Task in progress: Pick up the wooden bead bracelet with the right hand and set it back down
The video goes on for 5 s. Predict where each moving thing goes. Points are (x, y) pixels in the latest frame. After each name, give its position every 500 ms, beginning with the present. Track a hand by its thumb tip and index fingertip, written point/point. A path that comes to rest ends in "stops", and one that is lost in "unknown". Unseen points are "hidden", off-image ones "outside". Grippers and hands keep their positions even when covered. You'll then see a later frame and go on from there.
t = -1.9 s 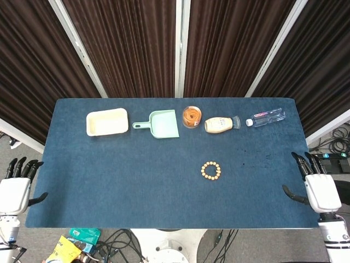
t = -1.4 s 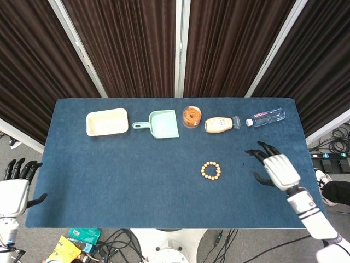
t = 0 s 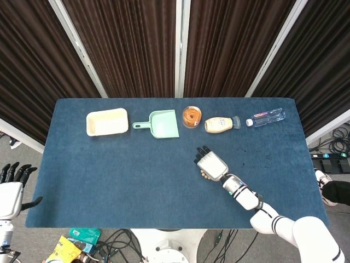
wooden bead bracelet: (210, 170) (211, 169) (219, 161) (225, 153) (221, 156) (216, 159) (210, 164) (205, 162) (205, 159) (211, 156) (210, 155)
left robot hand: (42, 197)/(37, 168) (43, 198)/(38, 169) (46, 197)/(42, 168) (49, 196)/(47, 167) (50, 196)/(48, 168) (51, 197)/(48, 168) (52, 197)/(50, 169) (53, 197)/(52, 169) stops
right robot hand: (203, 168)/(194, 161) (207, 169)/(199, 160) (218, 162)/(214, 153) (229, 150)/(226, 149) (228, 146)/(221, 153) (227, 145)/(215, 152) (226, 146)/(207, 158) (223, 147)/(200, 156) (218, 154)/(199, 155) (208, 169)/(206, 152) (206, 169)/(205, 152)

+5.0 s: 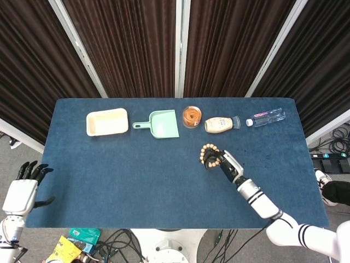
wooden bead bracelet: (210, 155) (211, 152) (210, 150) (208, 149) (209, 151) (209, 153) (207, 155) (208, 157) (205, 154) (203, 152) (202, 153)
right robot hand: (206, 169)/(205, 152) (208, 165)/(202, 150) (203, 162)/(201, 148) (196, 157)/(198, 145) (197, 159)/(198, 148) (199, 162)/(200, 151) (198, 164)/(199, 153) (200, 165)/(202, 155) (199, 162)/(200, 152) (197, 159)/(198, 148) (201, 162)/(199, 148)

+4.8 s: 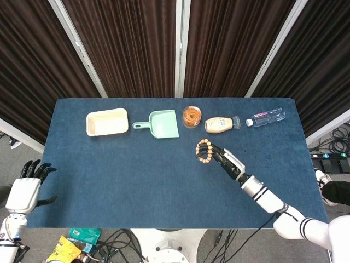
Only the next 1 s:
wooden bead bracelet: (204, 151) (199, 156) (193, 160)
right robot hand: (196, 157)/(198, 145) (208, 169)/(201, 153) (242, 166)/(239, 139)

